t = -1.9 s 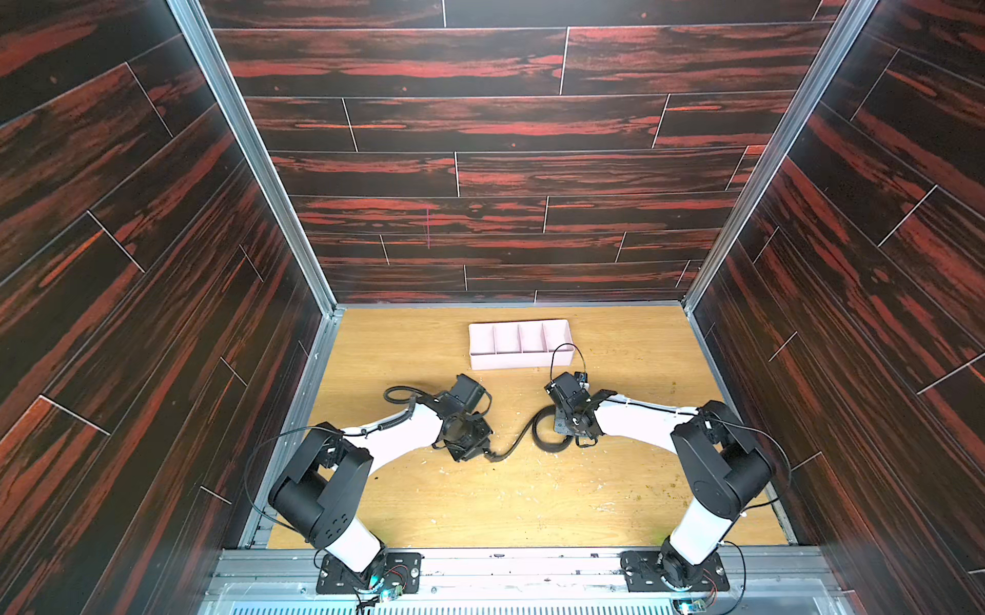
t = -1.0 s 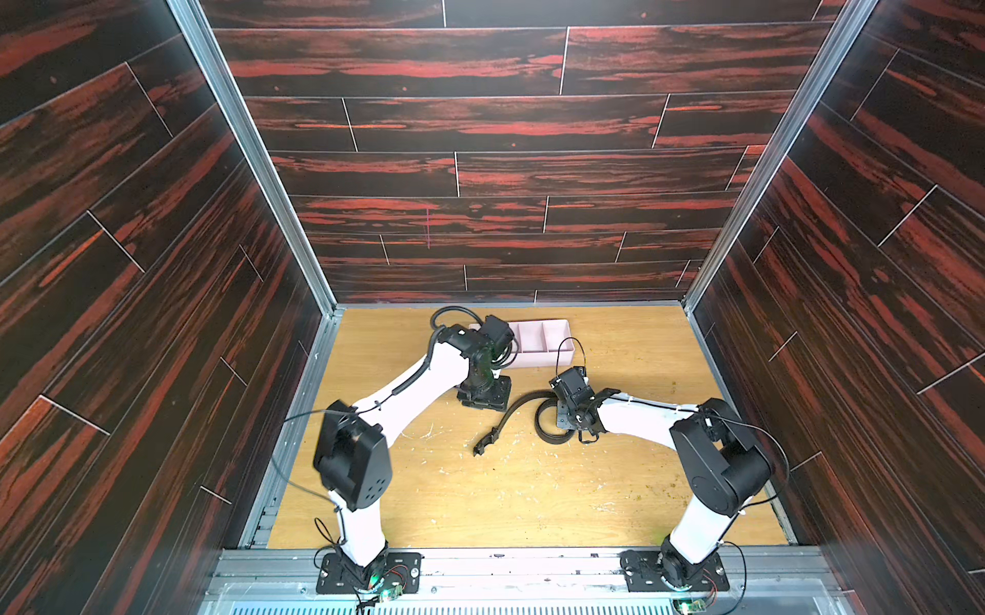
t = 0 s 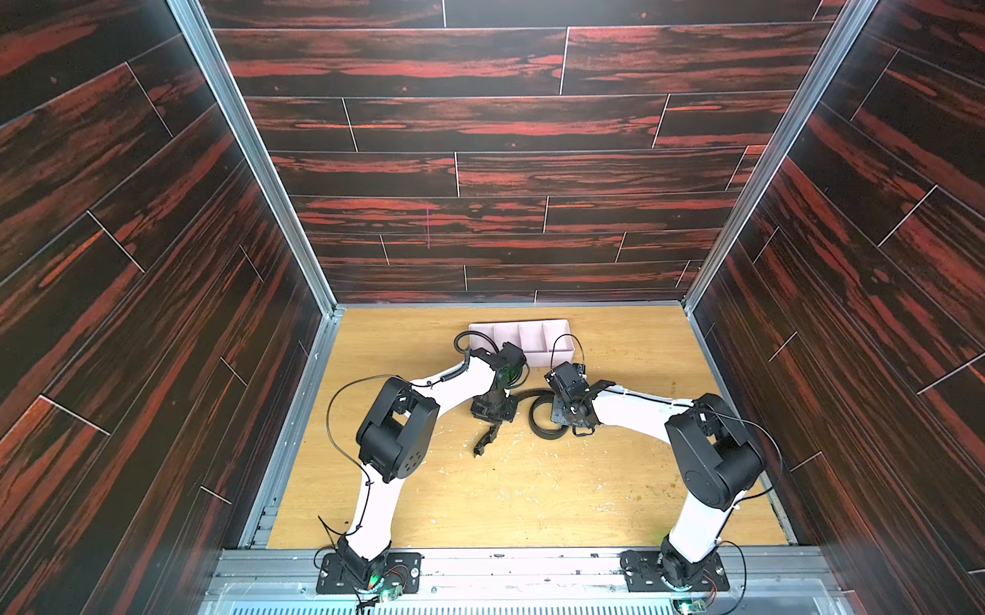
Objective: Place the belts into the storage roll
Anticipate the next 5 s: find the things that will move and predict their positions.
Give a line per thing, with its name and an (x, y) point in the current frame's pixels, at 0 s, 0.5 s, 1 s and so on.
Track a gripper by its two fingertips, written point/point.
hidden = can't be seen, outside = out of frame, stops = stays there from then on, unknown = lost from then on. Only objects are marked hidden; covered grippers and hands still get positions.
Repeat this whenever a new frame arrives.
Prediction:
robot's left gripper: (499, 424)/(501, 424) (519, 443)/(524, 442) (512, 433)/(530, 427) (507, 400)/(527, 399) (511, 406)/(531, 407) (512, 411)/(530, 412) (517, 413)/(527, 413) (513, 418)/(518, 418) (502, 422)/(508, 422) stops
robot's right gripper: (565, 413)/(571, 414) (563, 413)/(568, 414) (560, 413)/(565, 415) (559, 414)/(564, 415) (559, 414)/(563, 415) (560, 416)/(565, 418) (557, 413)/(562, 415) (550, 416)/(563, 420) (541, 419)/(566, 422) (505, 471)/(528, 459) (502, 469)/(509, 465)

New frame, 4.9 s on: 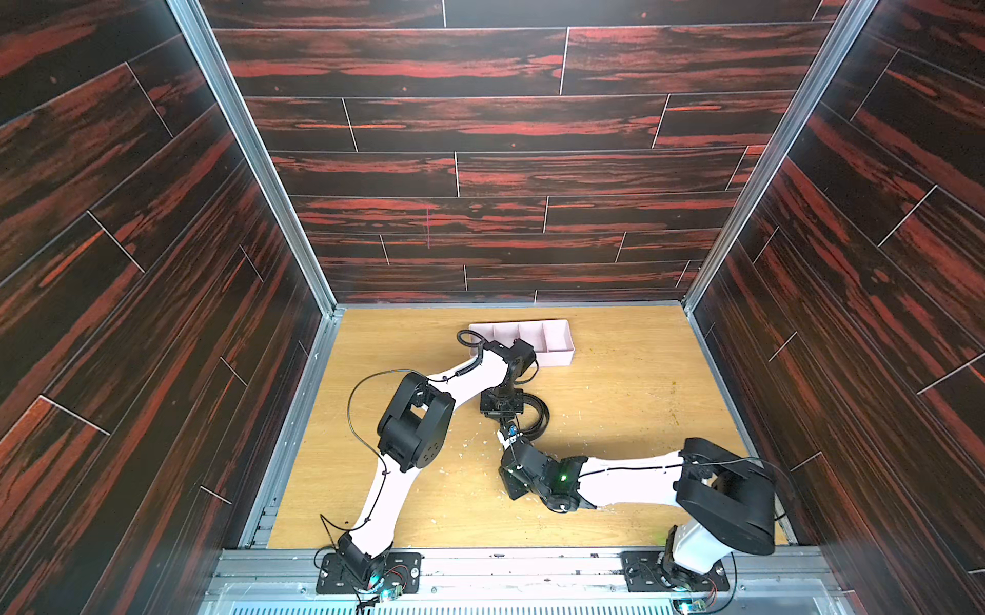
robot's left gripper: (501, 420)/(506, 421) (503, 423)/(509, 423) (509, 427)/(515, 428) (504, 428)/(509, 428) (490, 434)/(495, 432) (491, 432)/(496, 430) (492, 434)/(497, 432) (498, 440)/(503, 438) (502, 444)/(507, 442) stops
robot's right gripper: (499, 473)/(513, 465) (519, 466)/(524, 464) (532, 466)/(537, 464) (535, 467)/(552, 463) (529, 460)/(557, 464) (509, 478)/(534, 486) (509, 459)/(531, 473) (521, 440)/(542, 459) (529, 438)/(550, 456) (536, 454)/(562, 468) (545, 482)/(573, 492)

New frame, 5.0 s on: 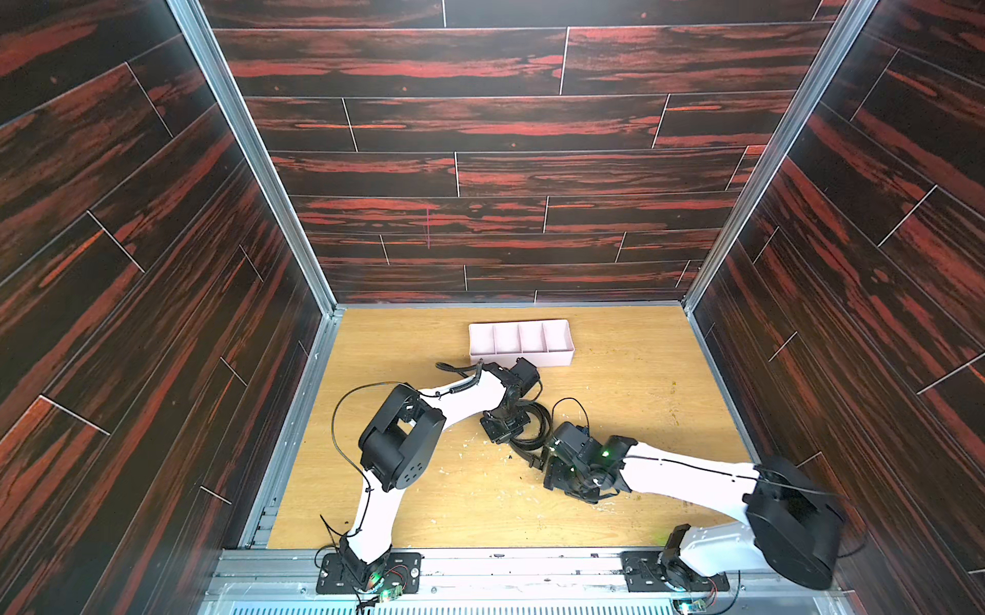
robot's right gripper: (545, 482)/(573, 492) (537, 460)/(561, 473) (538, 449)/(559, 463) (540, 448)/(559, 465) (541, 442)/(559, 460) (545, 413)/(565, 427) (541, 414)/(561, 417) (534, 412)/(549, 412) (541, 412)/(545, 412) stops

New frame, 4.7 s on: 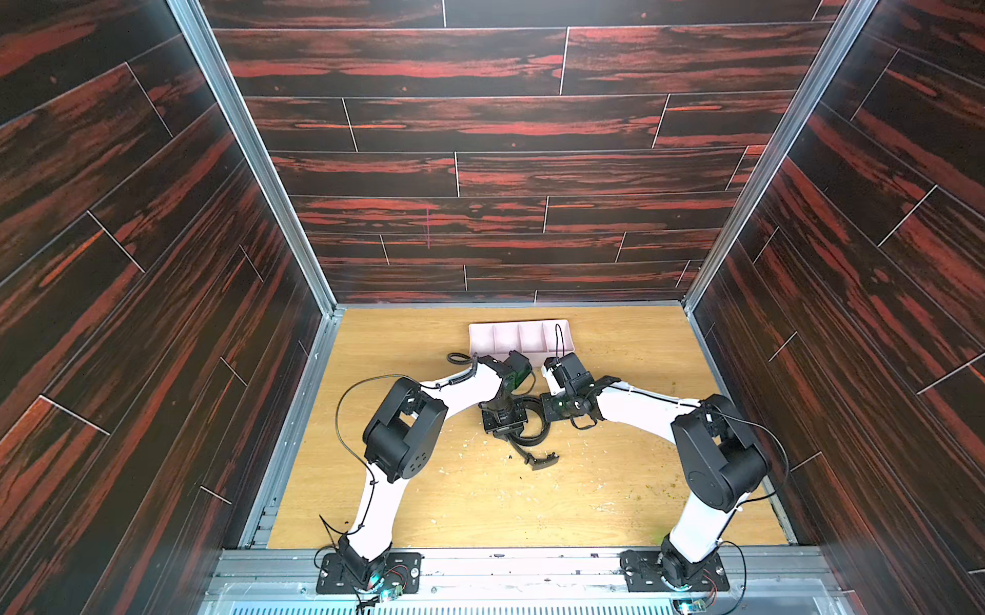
robot's left gripper: (509, 440)/(519, 437) (500, 438)/(521, 434) (492, 424)/(514, 419) (493, 429)/(519, 436) (512, 435)/(530, 461) (528, 450)/(538, 483) (534, 445)/(542, 486) (533, 435)/(540, 475) (532, 431)/(540, 469) (541, 418)/(547, 458) (544, 417)/(549, 457)

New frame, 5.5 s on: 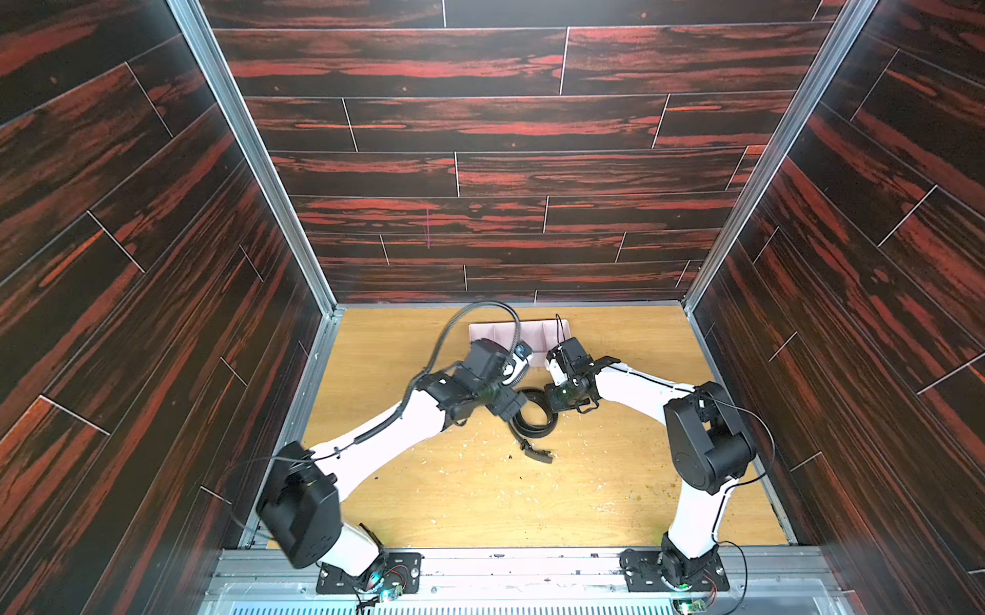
black belt: (534, 420) (533, 420) (532, 421) (531, 421) (531, 422) (529, 425) (525, 428) (521, 431) (517, 436) stops
robot's left gripper: (495, 369)/(523, 398) (494, 369)/(525, 394) (498, 379)/(529, 393) (499, 399)/(525, 410) (507, 412)/(520, 416) (508, 417)/(513, 419) (503, 421)/(508, 421) (497, 427)/(502, 427) (490, 438)/(495, 436) (492, 435)/(497, 432) (487, 444)/(492, 442)
robot's right gripper: (550, 405)/(553, 405) (549, 405)/(552, 404) (548, 406)/(551, 405) (547, 406)/(550, 405) (546, 408)/(552, 407) (544, 415)/(566, 413) (526, 455)/(550, 461) (518, 459)/(540, 477) (518, 453)/(542, 482) (525, 439)/(547, 470) (518, 442)/(539, 472)

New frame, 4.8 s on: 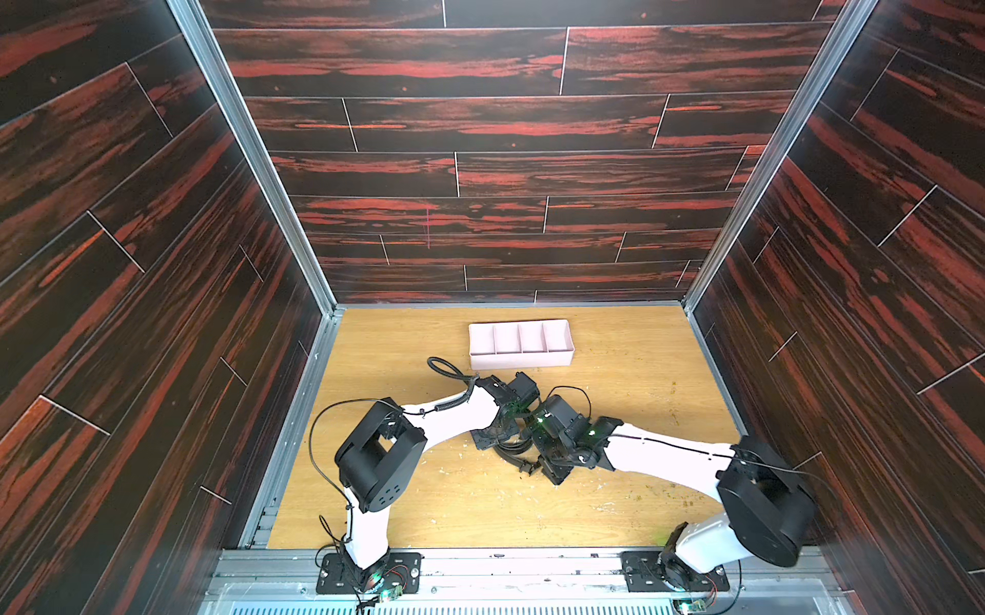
black belt: (516, 440) (513, 442) (512, 445) (515, 446) (524, 440) (537, 431) (553, 408) (564, 382) (566, 353) (571, 333) (581, 328)
robot's left gripper: (488, 438)/(493, 436) (488, 445)/(493, 443) (487, 451)/(493, 448) (490, 453)/(495, 451) (505, 454)/(510, 452) (497, 450)/(522, 443) (480, 398)/(506, 391) (455, 357)/(474, 351) (457, 347)/(474, 342) (468, 350)/(472, 349) (472, 360)/(472, 360)
robot's right gripper: (521, 439)/(542, 470) (516, 448)/(537, 476) (519, 455)/(535, 472) (524, 455)/(532, 462) (540, 448)/(548, 452) (558, 435)/(567, 437) (573, 411)/(582, 413) (587, 375)/(597, 375) (588, 341)/(597, 341) (594, 322)/(602, 321) (600, 318)/(608, 317)

